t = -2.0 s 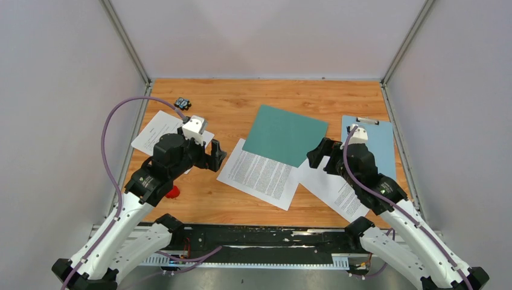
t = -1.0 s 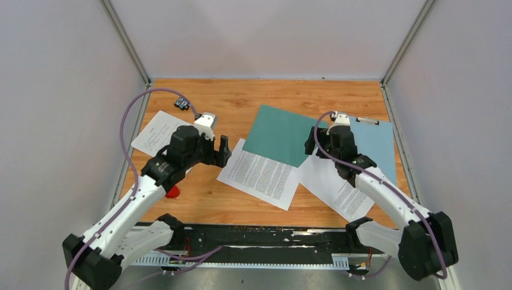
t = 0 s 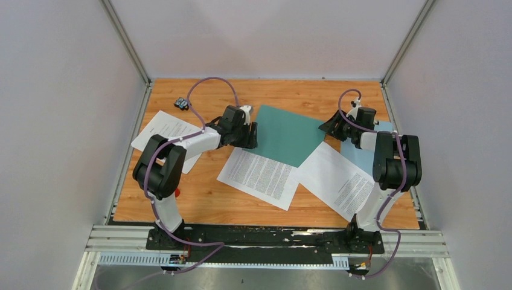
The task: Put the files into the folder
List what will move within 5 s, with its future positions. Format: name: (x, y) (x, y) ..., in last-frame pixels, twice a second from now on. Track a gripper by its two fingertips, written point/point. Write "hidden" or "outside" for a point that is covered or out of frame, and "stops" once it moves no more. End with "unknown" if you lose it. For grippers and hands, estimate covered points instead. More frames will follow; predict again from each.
green folder: (286, 135) (285, 135) (284, 135) (281, 133) (279, 130) (281, 123) (278, 126) (275, 129) (270, 136) (282, 113) (269, 115)
robot's left gripper: (246, 144)/(257, 145) (246, 147)/(257, 148) (247, 146)/(257, 148) (249, 147)/(259, 148) (254, 145)/(264, 147) (247, 107)/(260, 122) (253, 117)/(260, 135) (263, 124)/(266, 143) (263, 121)/(263, 121) (257, 88)/(257, 88) (227, 87)/(227, 87)
robot's right gripper: (320, 126)/(327, 131) (318, 125)/(324, 129) (317, 124)/(323, 128) (312, 122)/(315, 126) (306, 126)/(306, 126) (307, 106)/(307, 107) (302, 105)/(301, 106) (297, 108)/(297, 108) (297, 104)/(296, 110) (308, 85)/(312, 97) (312, 102)/(322, 112)

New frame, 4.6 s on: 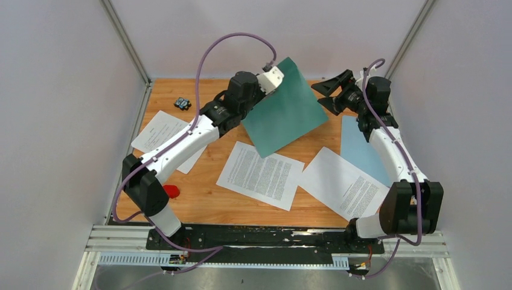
green folder: (284, 109) (265, 116) (247, 123) (237, 128) (250, 125) (259, 133) (258, 148) stops
white sheet with dense text: (260, 175) (261, 181) (262, 186) (262, 189) (262, 189) (262, 189) (266, 193) stops
robot's left gripper: (251, 87)/(251, 87) (216, 87)/(216, 87) (204, 106)/(204, 106) (208, 112)/(208, 112) (225, 107)/(225, 107) (228, 123)/(228, 123) (225, 132)/(226, 132) (222, 134)/(224, 134) stops
robot's right gripper: (313, 86)/(319, 99) (303, 113)/(315, 119) (286, 146)/(300, 146) (287, 147)/(299, 148) (291, 130)/(301, 132) (282, 137)/(289, 138) (259, 150)/(264, 150) (256, 159)/(259, 159) stops

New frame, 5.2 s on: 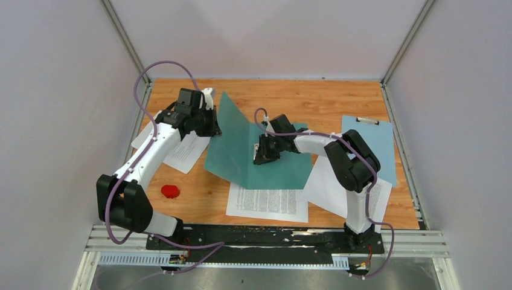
robot's left gripper: (221, 133)/(221, 133) (218, 134)/(218, 134) (218, 134)/(218, 134) (221, 133)/(221, 133) (223, 132)/(223, 132) (223, 133)/(223, 133) (218, 133)/(222, 133) (209, 122)/(226, 123) (221, 125)/(240, 130) (213, 113)/(234, 119) (232, 127)/(248, 134)
robot's right gripper: (255, 162)/(257, 163) (257, 163)/(259, 163) (259, 162)/(261, 161) (258, 147)/(262, 147) (259, 159)/(261, 159) (252, 140)/(253, 140) (268, 129)/(279, 133) (307, 127)/(327, 139) (359, 163)/(375, 181) (382, 186)/(392, 208) (377, 184)/(388, 206)

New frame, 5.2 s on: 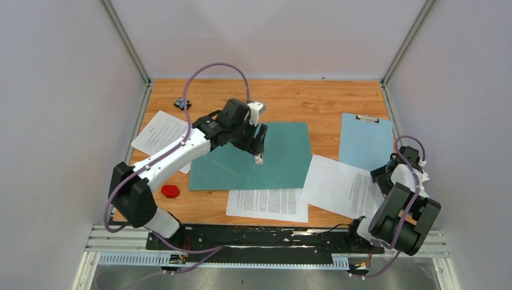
white sheet with a short block of text: (343, 187) (324, 180) (310, 174) (306, 172) (306, 172) (306, 172) (306, 172) (306, 172) (306, 172) (306, 167) (306, 166)
robot's left gripper: (249, 143)/(263, 150) (267, 159)/(280, 165) (271, 162)/(283, 168) (270, 164)/(281, 169) (270, 167)/(276, 169) stops
robot's right gripper: (374, 182)/(385, 202) (355, 168)/(366, 186) (339, 161)/(349, 176) (335, 156)/(343, 168) (335, 163)/(349, 176) (332, 164)/(346, 176) (325, 151)/(334, 162) (338, 165)/(350, 182) (339, 184)/(349, 204) (330, 173)/(335, 191) (331, 171)/(335, 186)

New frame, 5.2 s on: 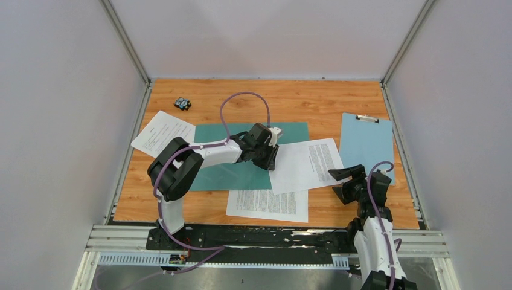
white sheet with a short block of text: (306, 166) (307, 165) (310, 162) (311, 151) (297, 143) (286, 146) (286, 150) (286, 154) stops
robot's left gripper: (271, 167)/(275, 169) (272, 168)/(276, 170) (273, 170)/(279, 173) (259, 138)/(274, 145) (227, 135)/(242, 138) (225, 149)/(240, 152) (222, 149)/(237, 152) (219, 151)/(234, 155) stops
robot's right gripper: (329, 171)/(333, 187) (324, 163)/(329, 177) (323, 172)/(324, 173) (327, 144)/(328, 145) (307, 135)/(307, 135) (304, 142)/(305, 143) (307, 142)/(308, 142) (304, 143)/(304, 143) stops

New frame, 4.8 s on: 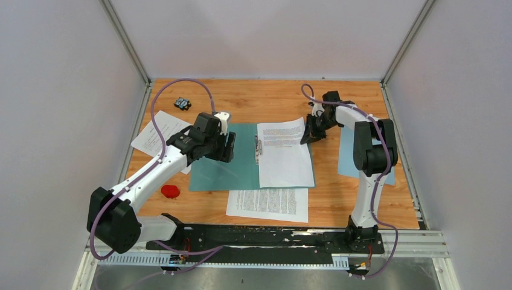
green folder: (251, 156) (251, 156) (251, 156) (251, 156) (251, 156) (252, 155) (255, 152) (256, 148) (258, 147) (260, 147) (262, 148)
robot's left gripper: (218, 153)/(233, 156) (217, 153)/(232, 156) (204, 148)/(220, 148) (193, 142)/(210, 139) (188, 157)/(204, 150) (193, 158)/(208, 151) (202, 151)/(213, 142) (208, 133)/(216, 126) (211, 129)/(217, 123) (214, 125)/(218, 120) (224, 128)/(222, 122)
robot's right gripper: (302, 143)/(302, 143) (300, 142)/(304, 143) (301, 136)/(310, 137) (268, 141)/(274, 140) (269, 149)/(272, 149) stops

